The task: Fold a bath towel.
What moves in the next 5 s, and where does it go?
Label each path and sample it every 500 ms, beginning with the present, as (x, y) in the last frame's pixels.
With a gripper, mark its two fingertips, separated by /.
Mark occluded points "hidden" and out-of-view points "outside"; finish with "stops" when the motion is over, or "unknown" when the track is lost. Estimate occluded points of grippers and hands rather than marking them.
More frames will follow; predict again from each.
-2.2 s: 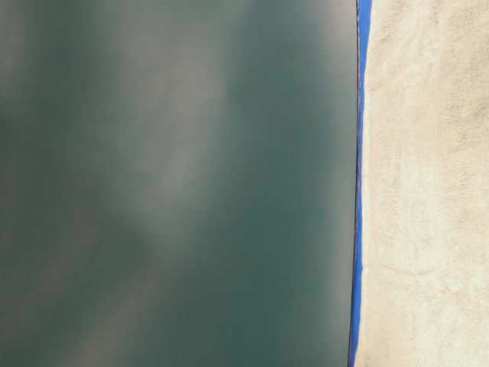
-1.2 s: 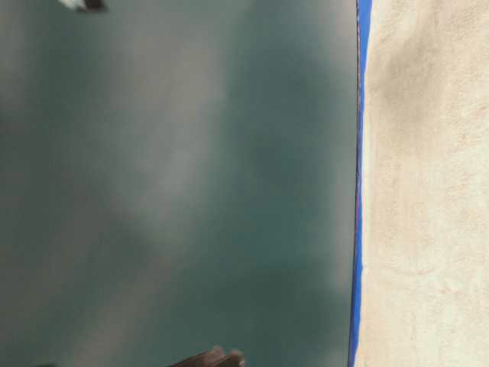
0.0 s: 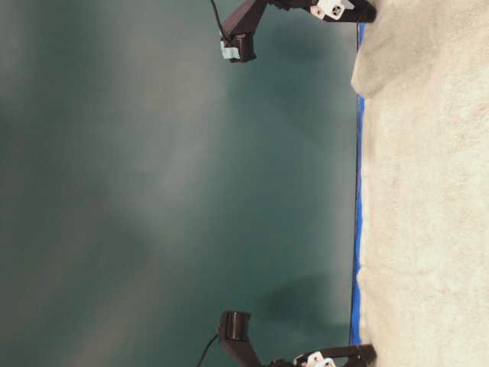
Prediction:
beige bath towel: (432, 186) (414, 187) (410, 187) (443, 185) (471, 171) (483, 153) (483, 153) (483, 153) (483, 153) (451, 164) (417, 175)
left gripper: (376, 355)/(374, 351) (325, 358)/(323, 355) outside outside outside outside outside outside outside outside outside
right gripper: (376, 14)/(374, 18) (335, 6)/(332, 9) outside outside outside outside outside outside outside outside outside

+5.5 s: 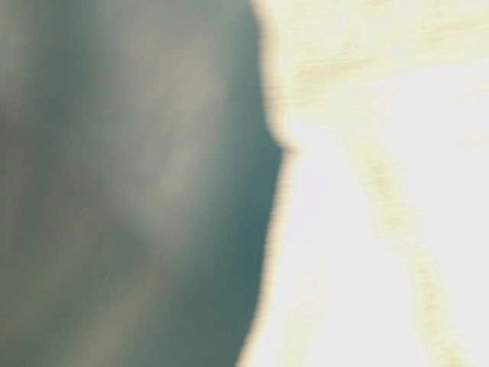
beige bath towel: (382, 187) (344, 196) (305, 201) (264, 191) (341, 181) (423, 158) (436, 153) (436, 153) (436, 153) (436, 153) (436, 158)
right gripper: outside outside outside outside (223, 12)/(220, 6) (328, 91)/(326, 84) (353, 113)/(345, 90) (349, 55)/(342, 43) (354, 1)/(349, 1) (388, 0)/(381, 0) (393, 0)/(387, 0)

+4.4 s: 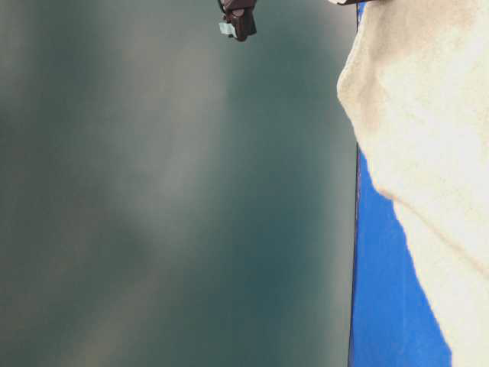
beige bath towel: (436, 153) (436, 153) (439, 174) (442, 195) (442, 195) (442, 195) (442, 195) (442, 195) (442, 195) (439, 195) (426, 195)
right gripper: (386, 0)/(378, 0) (393, 0)/(387, 0) outside outside outside outside (347, 51)/(344, 45) (351, 17)/(349, 12) (368, 4)/(365, 1) (368, 0)/(363, 0) outside

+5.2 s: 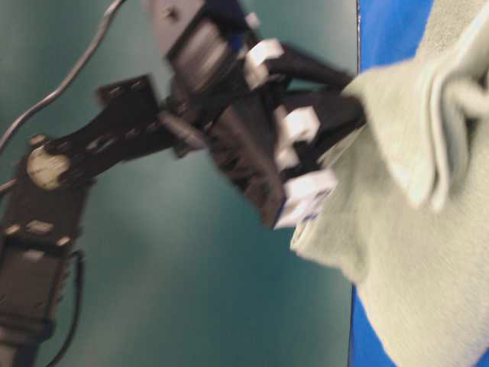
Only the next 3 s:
beige bath towel: (420, 195) (422, 188) (424, 181) stops
left gripper: (367, 107)/(359, 84) (384, 96)/(360, 75) (401, 85)/(361, 65) (348, 110)/(308, 83) outside outside outside

